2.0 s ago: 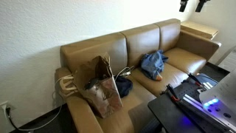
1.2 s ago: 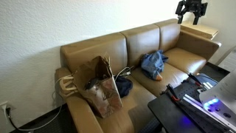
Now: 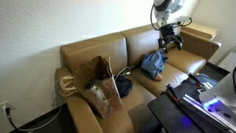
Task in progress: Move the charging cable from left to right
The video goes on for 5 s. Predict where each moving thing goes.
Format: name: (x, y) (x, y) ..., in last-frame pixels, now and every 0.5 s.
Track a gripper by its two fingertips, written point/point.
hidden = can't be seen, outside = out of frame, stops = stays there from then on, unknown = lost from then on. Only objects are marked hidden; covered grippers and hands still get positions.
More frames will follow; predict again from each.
gripper: (180, 50)/(168, 53) (166, 59)/(154, 62) (163, 58)/(150, 59) (158, 55)/(146, 53) (157, 55)/(145, 51) (143, 62)/(133, 58) (140, 67)/(131, 64) (137, 65)/(128, 60) (137, 66)/(128, 61) (139, 72)/(130, 69) (127, 79)/(119, 75)

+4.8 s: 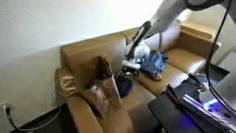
white charging cable: (124, 71) (124, 71) (124, 71) (123, 71) (123, 71) (121, 65) (120, 56) (123, 45) (126, 35) (139, 32) (150, 32)
gripper: (134, 79)/(125, 77) (123, 76)/(115, 72) (121, 76)/(115, 72) (118, 76)/(116, 74) (117, 74)/(117, 74) (113, 63)/(113, 62) (115, 37)/(115, 37) (120, 26)/(120, 25) outside outside outside

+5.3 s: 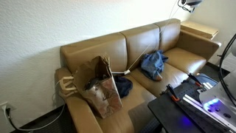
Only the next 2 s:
white charging cable: (159, 33) (163, 33) (166, 45) (166, 55) (163, 59)
gripper: outside outside (204, 12)/(204, 11) (188, 30)/(188, 30) (182, 34)/(185, 32)

